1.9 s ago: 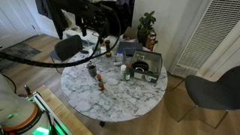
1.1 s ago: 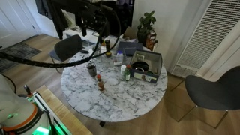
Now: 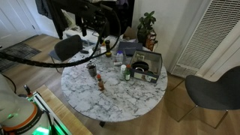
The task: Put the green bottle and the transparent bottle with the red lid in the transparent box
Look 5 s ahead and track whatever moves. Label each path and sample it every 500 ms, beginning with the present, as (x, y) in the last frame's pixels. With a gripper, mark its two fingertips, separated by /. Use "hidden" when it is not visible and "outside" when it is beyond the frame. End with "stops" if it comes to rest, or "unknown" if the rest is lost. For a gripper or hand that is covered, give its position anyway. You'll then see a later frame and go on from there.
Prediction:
gripper: (102, 44)/(86, 37) (102, 44)/(86, 37) (104, 44)/(92, 37) (109, 50)/(102, 44) (113, 54)/(106, 48) (115, 55)/(108, 49) (119, 65)/(115, 58) (122, 72)/(119, 65) (125, 72)/(123, 65) (127, 72)/(125, 67) (128, 70)/(127, 68)

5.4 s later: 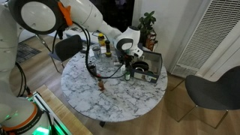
green bottle with red cap: (127, 73) (128, 73) (129, 74) (128, 65) (119, 45) (114, 43) (111, 41) (107, 44) (108, 46) (110, 48) (112, 51)
gripper: (128, 71)/(126, 68) (127, 72)/(126, 70) (129, 73)/(128, 71) (127, 63)/(126, 62) (118, 42)/(115, 41) (110, 37)/(107, 36) (110, 37)/(107, 36) (107, 41)/(104, 41) (109, 45)/(106, 45) (112, 47)/(110, 47) (114, 49)/(111, 49)

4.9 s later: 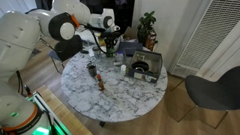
gripper: (113, 49)/(111, 49) (115, 51)/(112, 50) (116, 51)/(111, 50) (118, 49)/(110, 47) (113, 54)/(105, 51) (111, 62)/(104, 57) (110, 73)/(104, 67) (111, 71)/(105, 65) (107, 77)/(101, 71) (104, 82)/(99, 76) (103, 83)/(99, 77)

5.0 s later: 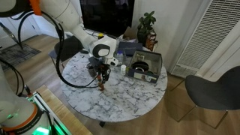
transparent sauce bottle with red lid: (101, 83) (101, 84) (102, 81) (105, 74) (105, 60) (104, 47) (104, 47) (107, 50) (108, 51) (109, 52) (109, 53)
gripper: (103, 83)/(99, 77) (101, 83)/(100, 81) (101, 82)/(100, 80) (105, 73)/(104, 71) (106, 56)/(104, 54) (105, 46)/(103, 45) (104, 46)/(102, 45) (107, 49)/(105, 47) (108, 51)/(107, 49) (110, 52)/(108, 51) (111, 52)/(108, 50)

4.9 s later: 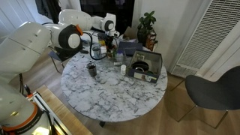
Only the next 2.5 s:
gripper: (110, 52)/(108, 51) (113, 51)/(108, 49) (115, 48)/(111, 45) (116, 46)/(111, 43) (115, 45)/(110, 42) (115, 50)/(108, 47)

